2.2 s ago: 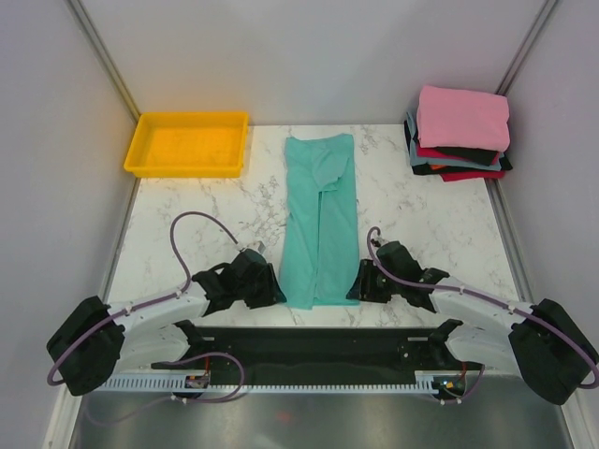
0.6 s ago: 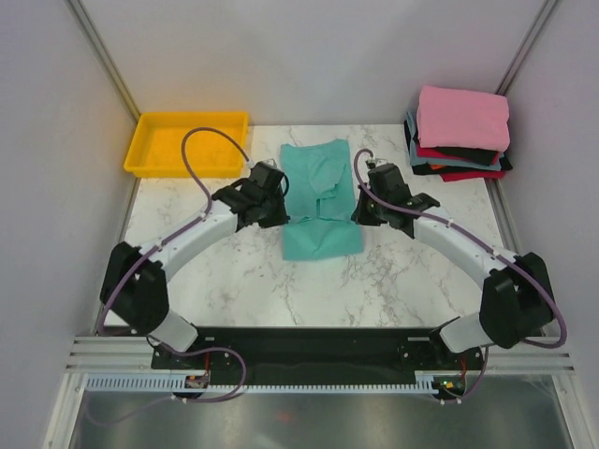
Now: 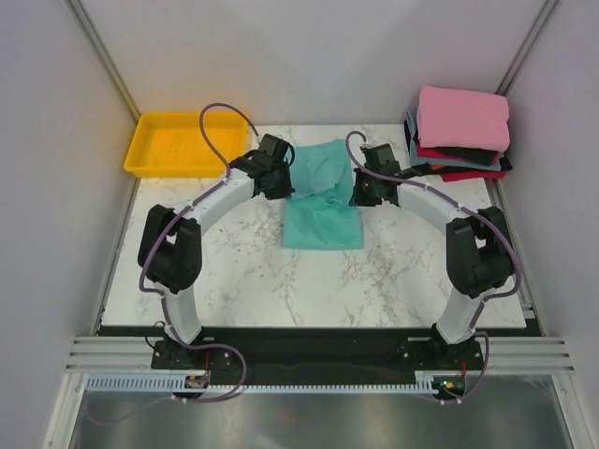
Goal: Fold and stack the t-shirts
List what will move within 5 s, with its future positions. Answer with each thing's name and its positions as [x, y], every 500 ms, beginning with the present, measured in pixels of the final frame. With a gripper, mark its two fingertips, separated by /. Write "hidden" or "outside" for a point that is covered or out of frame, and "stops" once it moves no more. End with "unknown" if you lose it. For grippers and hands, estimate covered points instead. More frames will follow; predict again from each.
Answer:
teal t-shirt: [322, 195] [322, 190] [323, 189] [323, 189] [325, 191] [329, 195] [332, 198] [332, 198] [332, 198] [331, 207] [327, 232]
robot's left gripper: [289, 196]/[289, 196] [280, 196]/[294, 193] [273, 185]/[286, 182] [303, 234]/[313, 233] [297, 248]/[305, 247] [277, 244]/[290, 243] [282, 258]/[294, 256] [289, 254]/[301, 251] [299, 249]/[306, 247] [302, 258]/[302, 258] [297, 275]/[297, 275]
robot's right gripper: [352, 203]/[352, 203] [346, 195]/[354, 197] [359, 181]/[366, 182] [356, 232]/[356, 232] [359, 241]/[359, 241] [358, 223]/[374, 225] [368, 246]/[385, 249] [370, 243]/[374, 244] [369, 243]/[372, 244] [371, 252]/[371, 252] [377, 262]/[377, 262]

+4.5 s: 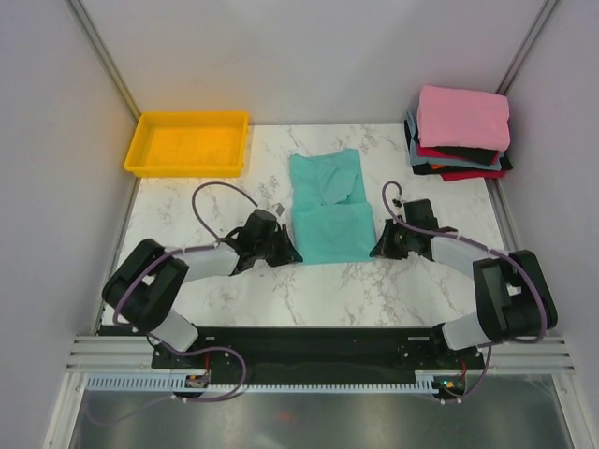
teal t-shirt: [331, 208] [327, 234] [328, 232] [328, 231] [325, 222] [325, 222] [326, 224] [325, 226] [325, 226] [314, 231] [305, 237]
robot's left gripper: [301, 259]/[301, 259] [295, 275]/[295, 275] [290, 242]/[290, 242] [284, 227]/[284, 227] [280, 193]/[289, 187] [273, 181]/[285, 177] [292, 253]/[301, 252] [285, 243]/[299, 242] [275, 216]/[293, 216] [236, 242]/[256, 242] [226, 243]/[246, 243]
robot's right gripper: [371, 254]/[371, 254] [378, 262]/[378, 262] [377, 227]/[377, 227] [368, 213]/[368, 213] [341, 172]/[357, 179] [353, 188]/[367, 193] [350, 243]/[355, 245] [342, 228]/[357, 231] [354, 194]/[374, 199] [335, 211]/[347, 215] [335, 221]/[335, 221]

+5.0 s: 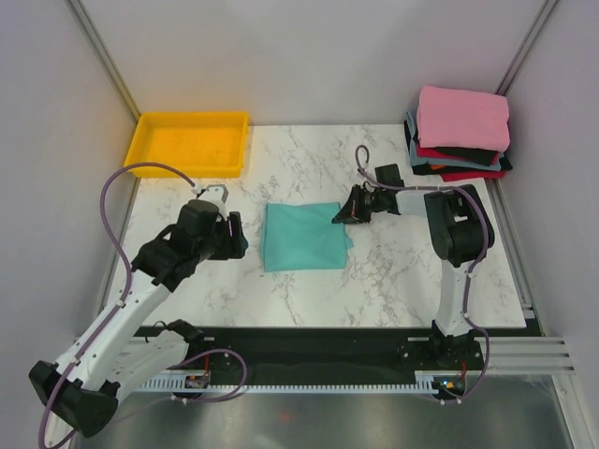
teal t-shirt: [305, 237] [337, 199] [377, 163] [411, 123] [433, 113] [448, 101] [453, 99] [457, 105] [464, 114] [474, 114] [474, 115]
robot's left gripper: [226, 243]/[246, 243] [212, 241]/[232, 241] [214, 243]/[234, 243] [216, 243]/[236, 243] stops
robot's right gripper: [335, 221]/[335, 221] [352, 176]/[352, 176] [390, 133]/[390, 133] [422, 102]/[422, 102] [443, 89]/[443, 89] [466, 73]/[466, 73] [465, 77]/[465, 77] [487, 74]/[487, 74] [490, 98]/[490, 98] [510, 100]/[532, 106] [517, 93]/[545, 106]

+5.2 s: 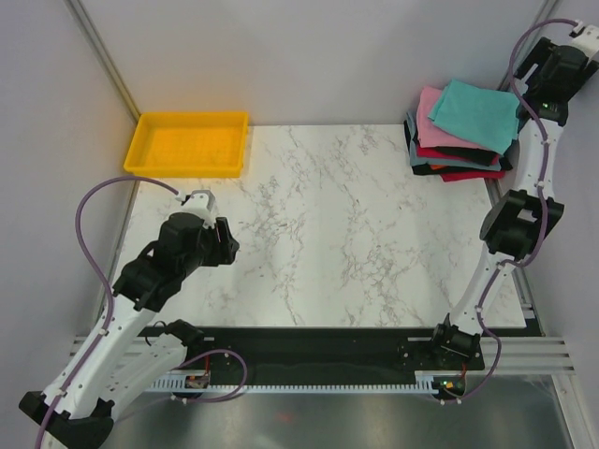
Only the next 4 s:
robot's right gripper: [534, 64]/[565, 79] [437, 75]/[463, 81] [450, 88]/[472, 93] [440, 95]/[456, 98] [446, 97]/[446, 97] [435, 90]/[435, 90] [422, 93]/[446, 93] [337, 89]/[370, 86] [311, 240]/[341, 231]

